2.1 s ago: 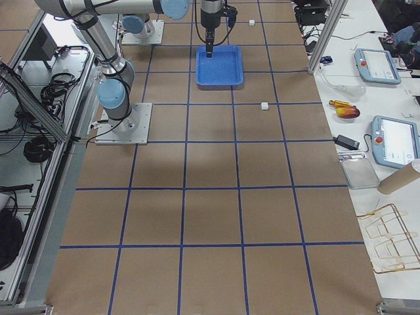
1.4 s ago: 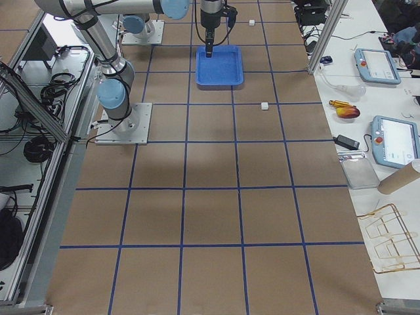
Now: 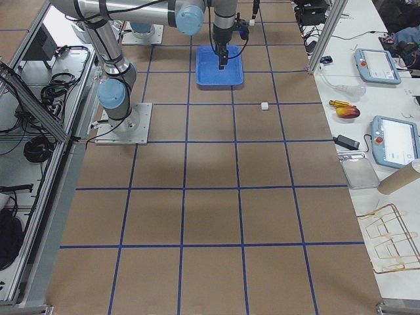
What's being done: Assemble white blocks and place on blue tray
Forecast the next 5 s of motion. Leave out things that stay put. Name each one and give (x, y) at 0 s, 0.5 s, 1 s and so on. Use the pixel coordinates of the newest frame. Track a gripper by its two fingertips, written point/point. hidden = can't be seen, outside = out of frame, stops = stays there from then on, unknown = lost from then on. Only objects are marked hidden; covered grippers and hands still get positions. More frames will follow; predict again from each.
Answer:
white block: (251, 22) hidden hidden hidden (249, 23) (238, 34) (226, 46) (217, 61) (214, 63) (217, 62) (219, 60)
robot's left gripper: (253, 14)/(253, 21) (252, 19)/(252, 27) (252, 23)/(252, 28) (252, 22)/(252, 25) (250, 23)/(249, 25) (237, 32)/(237, 35) (227, 46)/(226, 50) (216, 60)/(216, 64) (215, 61)/(215, 65) (219, 59)/(219, 62) (219, 59)/(220, 63)
robot's right gripper: (218, 55)/(221, 69) (234, 76)/(241, 90) (244, 97)/(255, 110) (248, 99)/(260, 111) (251, 93)/(265, 104) (249, 100)/(266, 108) (246, 106)/(264, 110) (249, 106)/(266, 109) (252, 103)/(269, 106) (255, 104)/(272, 106) (257, 105)/(274, 106)

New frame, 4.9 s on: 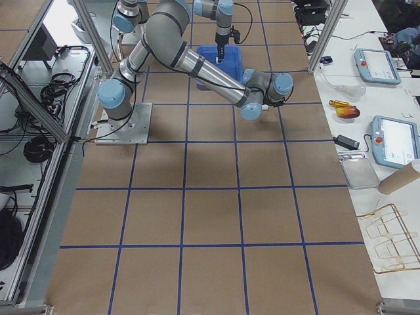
white block: (264, 106) (264, 106) (264, 106) (264, 106) hidden hidden hidden hidden hidden (226, 69) (224, 69)
robot's left gripper: (219, 59)/(219, 63) (220, 60)/(220, 63) (219, 59)/(220, 65) (220, 58)/(221, 65) (224, 50)/(224, 56) (220, 53)/(220, 53) (219, 57)/(219, 57) stops
robot's right gripper: (257, 105)/(273, 106) (256, 106)/(272, 107) (256, 106)/(271, 107) (256, 106)/(270, 107) (256, 106)/(269, 107) (258, 107)/(265, 107) (257, 100)/(263, 101) (247, 82)/(253, 84) (230, 75)/(237, 76) (223, 70)/(229, 71) (221, 69)/(227, 69)

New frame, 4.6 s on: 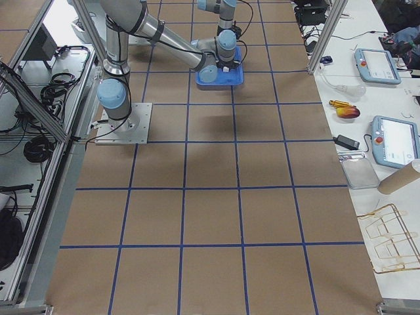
robot's right gripper: (223, 70)/(229, 70) (221, 69)/(226, 69) (218, 70)/(224, 70) (217, 69)/(223, 69) (217, 69)/(222, 69) (217, 69)/(222, 69) (216, 68)/(222, 69) (217, 68)/(223, 68) (217, 69)/(223, 69) (216, 68)/(221, 69) (214, 64)/(226, 67)

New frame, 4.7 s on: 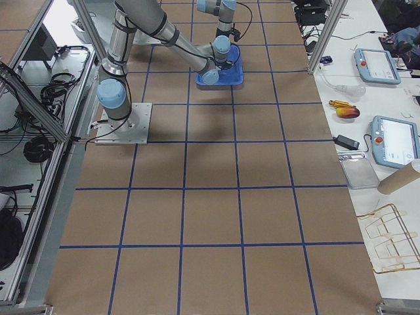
robot's right gripper: (215, 67)/(223, 68) (214, 61)/(228, 65) (216, 57)/(229, 65) (222, 61)/(230, 73) (226, 62)/(229, 76) (223, 59)/(222, 73) (216, 55)/(213, 69) (217, 50)/(213, 64) (217, 47)/(213, 61) (217, 43)/(213, 56) (218, 41)/(212, 55)

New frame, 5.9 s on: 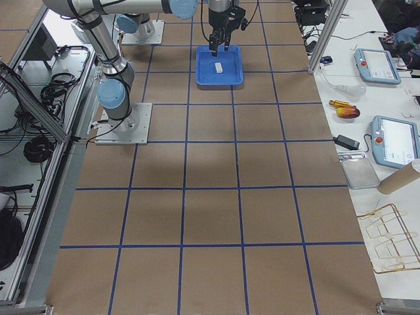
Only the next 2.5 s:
robot's left gripper: (226, 51)/(226, 51) (227, 26)/(227, 26) (223, 4)/(223, 4) outside outside outside

